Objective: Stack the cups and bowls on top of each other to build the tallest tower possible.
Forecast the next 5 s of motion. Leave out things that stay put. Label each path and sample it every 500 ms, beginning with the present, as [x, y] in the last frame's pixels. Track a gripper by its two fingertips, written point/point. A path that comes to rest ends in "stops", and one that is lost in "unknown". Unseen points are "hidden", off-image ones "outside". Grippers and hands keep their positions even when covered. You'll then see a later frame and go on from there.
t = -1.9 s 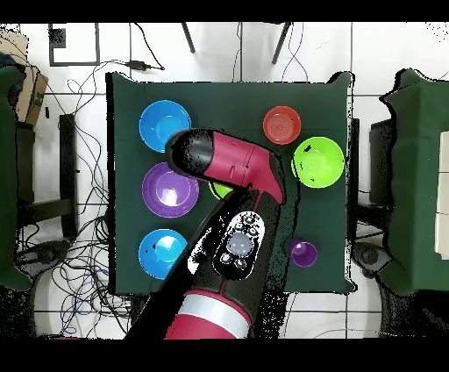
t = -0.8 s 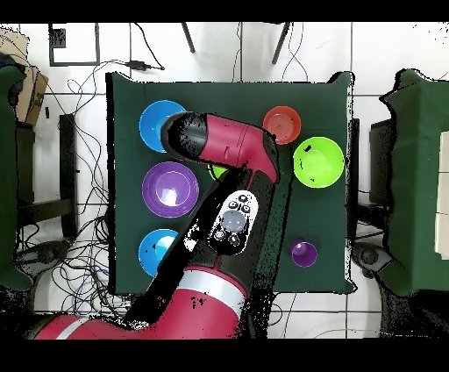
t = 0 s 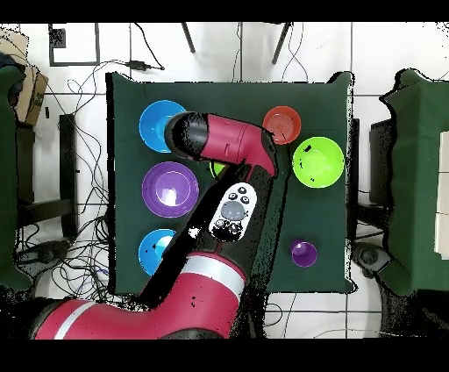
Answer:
gripper: [230, 138]/[230, 138] [230, 137]/[230, 137] [232, 134]/[232, 134] [232, 136]/[232, 136] [232, 135]/[232, 135] [232, 135]/[232, 135] [231, 137]/[231, 137] [229, 146]/[229, 146] stops

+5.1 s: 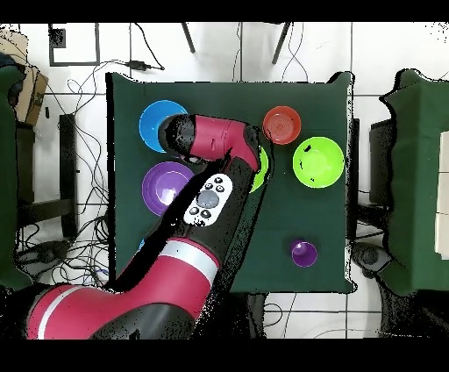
gripper: [231, 147]/[231, 147] [230, 147]/[230, 147] [229, 146]/[229, 146] [228, 145]/[228, 145] [231, 143]/[231, 143] [231, 142]/[231, 142] [226, 147]/[226, 147] [223, 147]/[223, 147] [224, 148]/[224, 148] [225, 147]/[225, 147] [225, 140]/[225, 140]

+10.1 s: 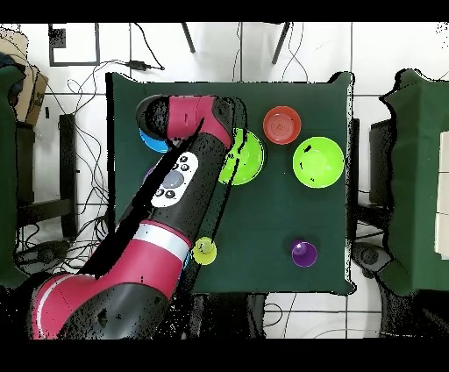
gripper: [226, 137]/[226, 137] [226, 137]/[226, 137] [226, 137]/[226, 137] [226, 137]/[226, 137] [223, 134]/[231, 140] [225, 133]/[235, 141] [226, 132]/[235, 141] [224, 128]/[234, 137] [221, 120]/[231, 129] [219, 117]/[229, 126] [208, 109]/[219, 119]

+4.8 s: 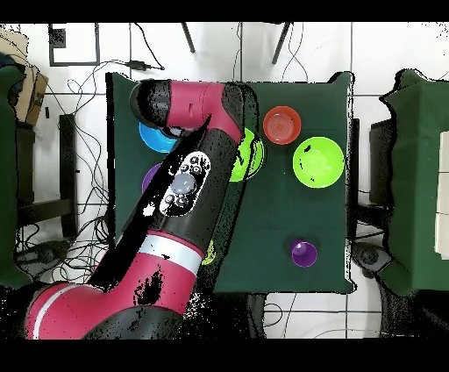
gripper: [216, 114]/[226, 124] [202, 105]/[214, 116] [191, 90]/[204, 102] [196, 103]/[208, 117] [213, 130]/[225, 144] [235, 145]/[245, 160] [249, 151]/[258, 165] [249, 152]/[259, 165] [257, 153]/[267, 166] [262, 159]/[272, 172] [259, 175]/[269, 186]

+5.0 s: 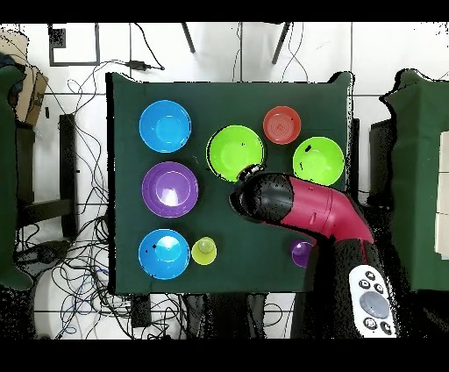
gripper: [258, 177]/[268, 189] [254, 182]/[264, 193] [253, 181]/[264, 192] [252, 181]/[263, 192] [251, 180]/[261, 191] [248, 179]/[259, 190] [251, 180]/[262, 191] [273, 181]/[284, 193] [290, 185]/[300, 197] stops

